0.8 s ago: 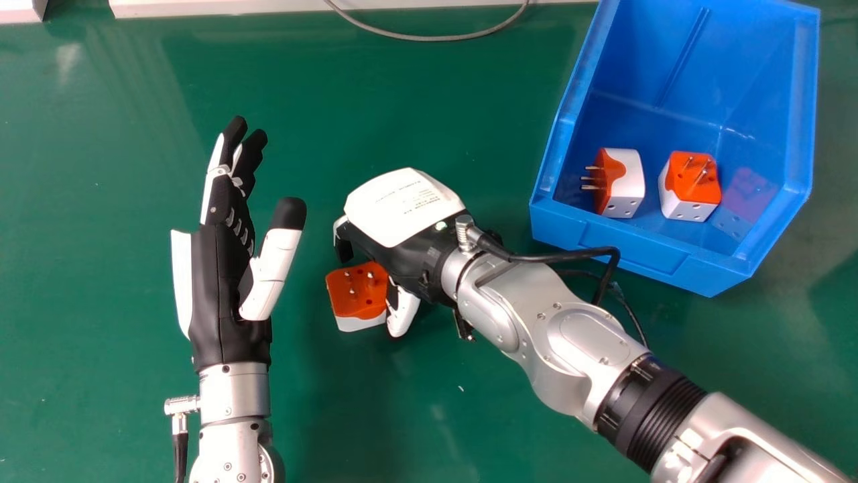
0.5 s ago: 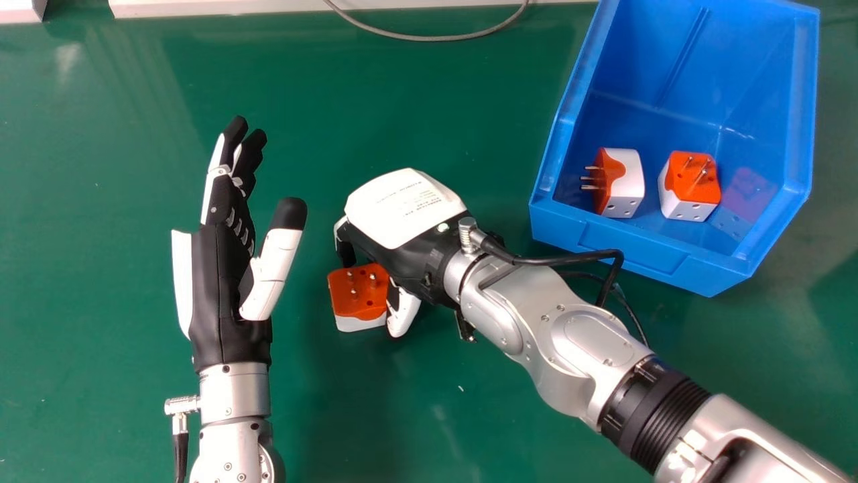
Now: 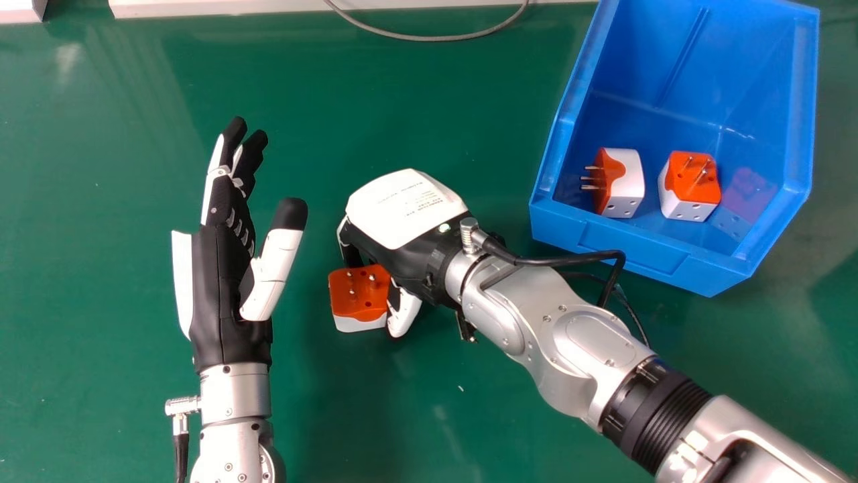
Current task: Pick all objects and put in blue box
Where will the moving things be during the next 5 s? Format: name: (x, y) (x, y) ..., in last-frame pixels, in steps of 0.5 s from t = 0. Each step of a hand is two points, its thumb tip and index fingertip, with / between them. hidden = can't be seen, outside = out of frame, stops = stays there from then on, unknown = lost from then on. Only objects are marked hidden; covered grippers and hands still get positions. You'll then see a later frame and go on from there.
orange and white plug adapter: (361, 298) (366, 294) (370, 273) (386, 252) (445, 231) (497, 202) (546, 171) (596, 140) (629, 116) (643, 117) (658, 118)
left robot hand: (294, 204)/(239, 121) (294, 204)/(239, 122) (297, 205)/(241, 123) (301, 205)/(243, 123) (304, 205)/(246, 122) (305, 206)/(248, 123) stops
right robot hand: (395, 333)/(353, 264) (399, 326)/(359, 259) (399, 308)/(365, 238) (406, 291)/(383, 217) (448, 277)/(450, 194) (491, 250)/(506, 164) (535, 220)/(558, 132) (578, 190)/(610, 100) (610, 165)/(644, 77) (632, 163)/(658, 82) (655, 160)/(673, 86)

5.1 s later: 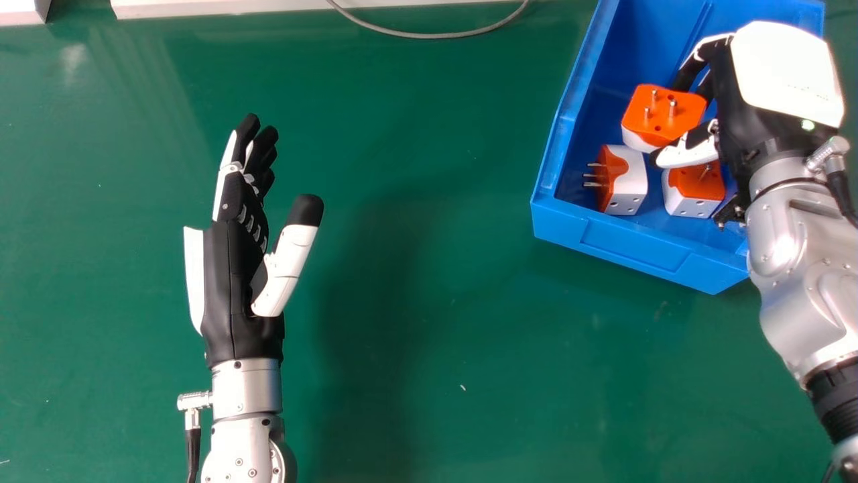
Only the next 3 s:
orange and white plug adapter: (661, 118) (654, 138) (646, 158) stops
orange and white plug adapter: (617, 182) (607, 182) (598, 181) stops
left robot hand: (310, 200)/(252, 118) (310, 197)/(253, 115) (311, 195)/(255, 113) (312, 197)/(256, 116) (312, 211)/(257, 129) (332, 220)/(283, 137) (351, 223)/(294, 134)
right robot hand: (660, 160)/(676, 87) (646, 163)/(684, 56) (633, 166)/(692, 26) (583, 147)/(694, 4) (515, 166)/(721, 5) (563, 217)/(662, 125) (586, 208)/(662, 118)

